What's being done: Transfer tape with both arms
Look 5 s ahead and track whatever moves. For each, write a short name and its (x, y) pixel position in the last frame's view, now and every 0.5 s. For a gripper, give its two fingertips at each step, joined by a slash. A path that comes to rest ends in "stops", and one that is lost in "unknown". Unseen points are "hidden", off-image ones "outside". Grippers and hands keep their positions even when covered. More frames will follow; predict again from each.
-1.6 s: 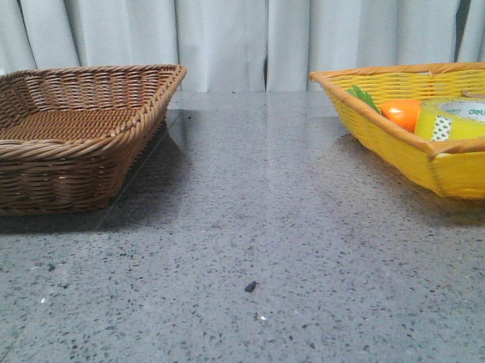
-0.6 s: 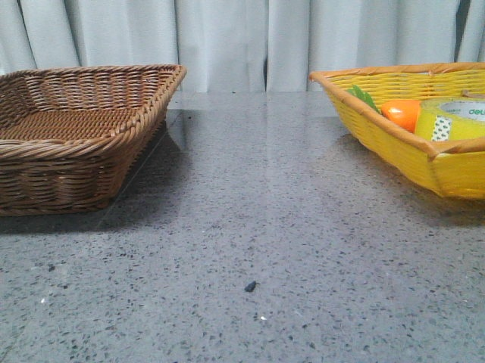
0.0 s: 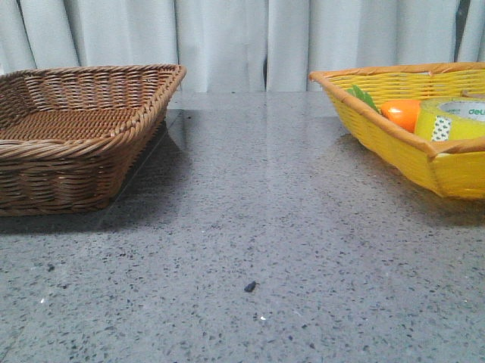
yellow tape roll: (473, 136) (473, 136) (473, 136) (473, 136) (473, 136) (473, 136) (473, 136) (477, 138) (481, 118) (384, 65) (307, 64)
robot's right gripper: outside outside outside outside outside outside (450, 118)/outside (438, 170)/(471, 167) (447, 165)/(460, 164) (339, 31)/(351, 30) (240, 169)/(252, 165)

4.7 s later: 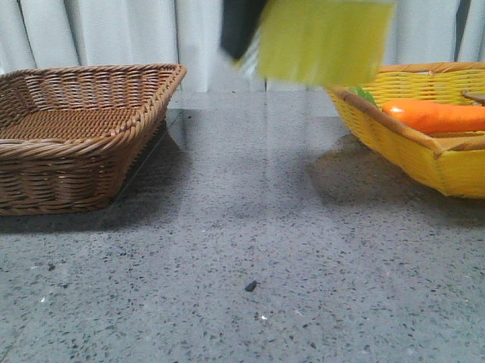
yellow tape roll: (318, 39) (300, 81) (282, 122) (264, 163) (263, 163) (263, 163) (230, 152) (148, 123) (66, 95) (44, 111) (52, 130)
robot's left gripper: outside outside outside outside (231, 48)/(277, 47) (312, 154)/(356, 170) (316, 192)/(335, 202) (309, 110)/(325, 114) (102, 46)/(115, 48) (114, 157)/(126, 160) (106, 124)/(126, 128)
robot's right gripper: (265, 80)/(278, 78) (238, 178)/(253, 173) (240, 132)/(258, 127) outside outside stops

